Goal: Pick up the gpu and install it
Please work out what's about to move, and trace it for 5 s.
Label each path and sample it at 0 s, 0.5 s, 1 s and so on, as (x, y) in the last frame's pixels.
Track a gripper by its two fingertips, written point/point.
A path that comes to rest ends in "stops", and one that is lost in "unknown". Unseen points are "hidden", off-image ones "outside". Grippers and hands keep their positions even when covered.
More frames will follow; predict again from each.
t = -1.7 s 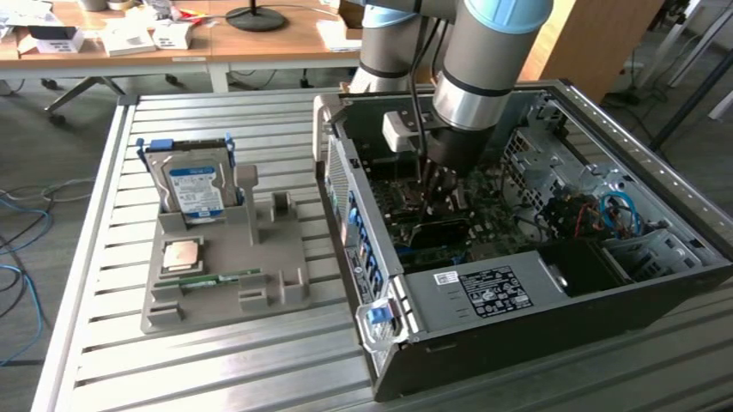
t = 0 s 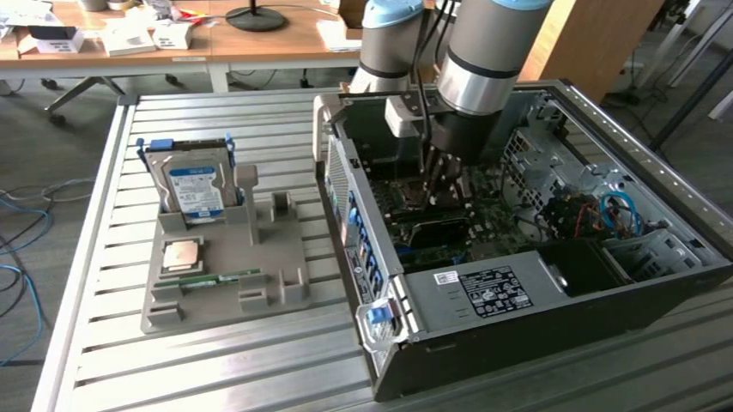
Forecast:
gripper: (428, 206)/(429, 206) (430, 201)/(430, 202) (431, 198)/(431, 198) (432, 195)/(432, 196) (433, 193)/(433, 194) stops

